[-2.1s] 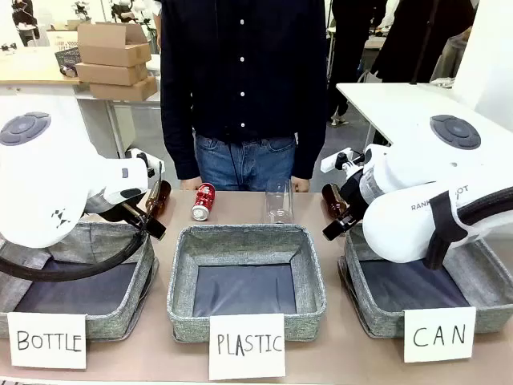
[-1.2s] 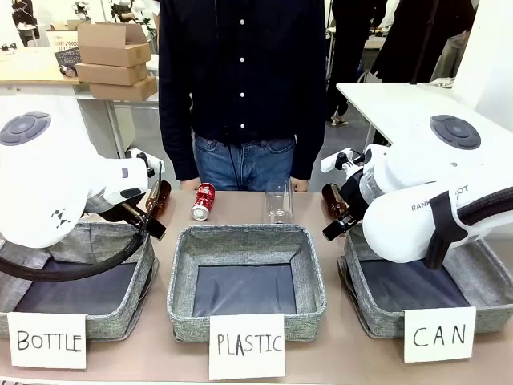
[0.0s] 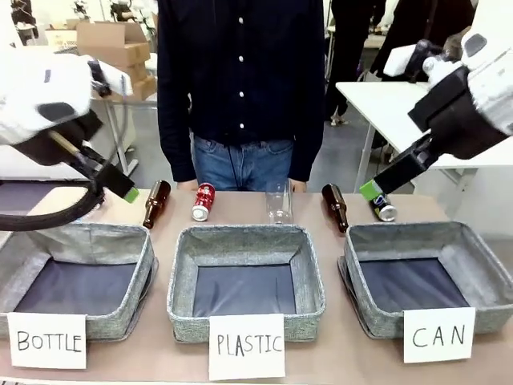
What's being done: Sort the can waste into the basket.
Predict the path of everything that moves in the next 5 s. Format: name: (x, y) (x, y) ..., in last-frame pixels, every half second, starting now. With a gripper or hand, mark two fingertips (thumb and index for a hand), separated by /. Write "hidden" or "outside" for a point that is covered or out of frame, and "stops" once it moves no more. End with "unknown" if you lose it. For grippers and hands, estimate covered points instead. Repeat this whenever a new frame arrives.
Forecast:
brown glass bottle: (157, 202) (157, 202) (157, 202) (160, 197) (177, 174) (222, 2) (199, 22) (117, 209) (85, 283) (88, 284) (93, 285)
hand on the left: (196, 196)/(189, 204) (196, 193)/(189, 202) (184, 186)/(171, 194) (170, 177)/(150, 184) (188, 174)/(168, 178) (210, 2)/(224, 1) (214, 22)/(195, 11) (132, 208)/(96, 212) (126, 224)/(91, 236) (177, 161)/(171, 171) (178, 194)/(172, 204)
hand on the right: (289, 193)/(295, 201) (289, 193)/(294, 201) (289, 194)/(294, 202) (289, 194)/(294, 202) (289, 194)/(295, 202) (289, 195)/(294, 203) (288, 195)/(293, 203) (287, 190)/(292, 197) (289, 188)/(294, 194) (284, 190)/(290, 197) (275, 190)/(281, 197)
robot's left gripper: (130, 195)/(97, 171) (117, 191)/(100, 190) (61, 158)/(65, 194) (73, 146)/(74, 184) (67, 147)/(70, 186) stops
robot's right gripper: (393, 172)/(365, 192) (373, 171)/(363, 163) (401, 160)/(423, 116) (399, 163)/(421, 117) (396, 164)/(411, 122) (386, 142)/(365, 123) (437, 177)/(400, 169) (428, 172)/(392, 164) (403, 198)/(371, 191) (395, 199)/(365, 195) (391, 204)/(363, 200)

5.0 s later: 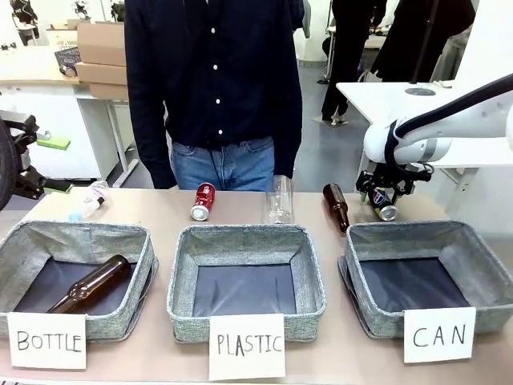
large clear plastic bottle: (279, 206) (279, 206) (279, 206) (280, 206) (257, 89) (242, 17) (240, 125) (240, 282) (244, 285) stops
black Pepsi can: (382, 203) (381, 204) (381, 204) (401, 182) (459, 220) (480, 244) (447, 256) (408, 270) (411, 280) stops
hand on the left: (178, 194)/(172, 204) (181, 195)/(175, 204) (196, 195)/(189, 204) (200, 194)/(193, 203) (199, 194)/(192, 203) (198, 195)/(191, 204) (194, 192)/(188, 201) (189, 190)/(183, 197) (188, 192)/(181, 200) (184, 195)/(178, 203) (178, 194)/(172, 202)
hand on the right: (275, 190)/(281, 197) (274, 191)/(280, 198) (280, 179)/(289, 187) (266, 194)/(287, 200) (242, 86)/(259, 93) (228, 17)/(244, 17) (228, 118)/(250, 127) (235, 246)/(258, 269) (261, 171)/(264, 182) (282, 187)/(287, 193) (275, 188)/(280, 193)
robot's right gripper: (391, 204)/(363, 200) (386, 204)/(366, 202) (384, 205)/(369, 204) (392, 183)/(376, 181) (453, 212)/(438, 211) (458, 248)/(448, 253) (455, 244)/(443, 252) (454, 240)/(438, 248) (440, 223)/(435, 201) (428, 172)/(441, 125) (430, 186)/(438, 140)

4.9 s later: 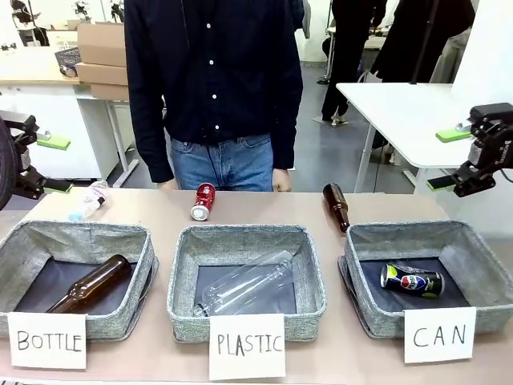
brown glass bottle: (336, 206) (336, 206) (328, 186) (318, 160) (308, 135) (299, 109) (260, 36) (252, 19) stops
hand on the left: (177, 194)/(172, 202) (179, 195)/(174, 203) (183, 195)/(178, 203) (188, 194)/(182, 203) (193, 194)/(187, 202) (198, 193)/(191, 202) stops
hand on the right: (274, 188)/(280, 193) (276, 188)/(282, 194) (277, 172)/(285, 181) (278, 152)/(288, 164) (279, 132)/(291, 147) (280, 112)/(294, 130) (252, 27)/(264, 26) (246, 7)/(258, 1) stops
robot's left gripper: (67, 148)/(70, 186) (67, 148)/(70, 186) (75, 148)/(75, 185) (180, 166)/(153, 177) (181, 166)/(153, 177) (186, 169)/(157, 176) (191, 179)/(162, 183) (208, 200)/(179, 201) (220, 207)/(192, 208) (217, 204)/(199, 205) (214, 202)/(203, 203)

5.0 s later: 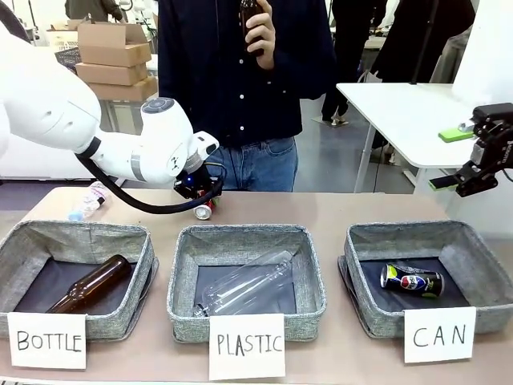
black Pepsi can: (412, 281) (412, 281) (412, 281) (412, 281) (412, 281) (412, 281) (412, 281) (412, 281) (411, 265) (418, 270) (419, 270)
red soda can: (205, 201) (196, 184) (161, 189) (182, 178) (264, 233) (441, 279) (438, 274) (430, 246) (417, 306) (413, 295) (412, 293)
robot's left gripper: (214, 202)/(203, 203) (211, 192)/(197, 193) (195, 177)/(185, 179) (189, 182)/(180, 184) (259, 230)/(252, 227) (457, 315)/(442, 294) (463, 289)/(451, 268) (437, 261)/(425, 245) (444, 255)/(424, 230) (416, 253)/(388, 226) (333, 181)/(301, 174)
robot's right gripper: (432, 186)/(440, 140) (432, 185)/(441, 140) (433, 185)/(441, 139) (432, 185)/(441, 139) (511, 166)/outside outside outside outside outside outside outside

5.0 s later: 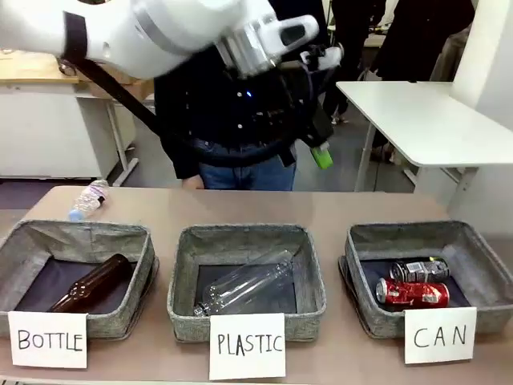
brown glass bottle: hidden (247, 19) (248, 22) (239, 16) (130, 136) (61, 262) (57, 282) stops
small water bottle with blue cap: (90, 201) (90, 201) (90, 201) (90, 201) (90, 201) (90, 201) (90, 201) (90, 201) (90, 201) (90, 201) (111, 199)
hand on the left: (201, 190)/(195, 199) (213, 168)/(208, 179) (231, 135)/(230, 148) (233, 28)/(237, 35) (141, 133)/(122, 133) (71, 263)/(40, 261) (168, 136)/(163, 147) (180, 185)/(174, 194) (181, 188)/(176, 196) (180, 179)/(175, 185) (139, 198)/(113, 197)
hand on the right: (242, 6)/(253, 1) (241, 8)/(253, 1) (240, 11)/(252, 2) (250, 10)/(248, 27) (275, 127)/(277, 139) (280, 187)/(286, 192) (275, 189)/(281, 195) (269, 189)/(275, 196) (270, 191)/(276, 198) (272, 192)/(277, 201) (278, 192)/(283, 201)
robot's left gripper: (333, 181)/(301, 174) (212, 107)/(190, 128) (50, 71)/(51, 114) (31, 83)/(38, 127) (30, 77)/(37, 121) stops
robot's right gripper: outside (426, 179)/(430, 144) (406, 157)/(403, 114) (407, 133)/(404, 82) (406, 138)/(403, 88) stops

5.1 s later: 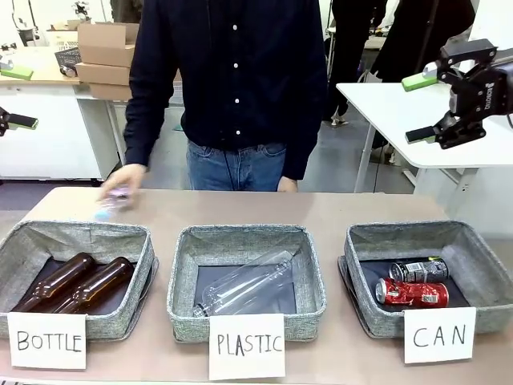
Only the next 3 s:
small water bottle with blue cap: (115, 199) (206, 36) (216, 48) (196, 240) (204, 285) stops
hand on the left: (131, 202)/(100, 200) (198, 35)/(210, 39) (207, 45)/(217, 49) (209, 229)/(181, 247) (217, 267)/(200, 285) (205, 236)/(192, 250) (192, 206)/(184, 216)

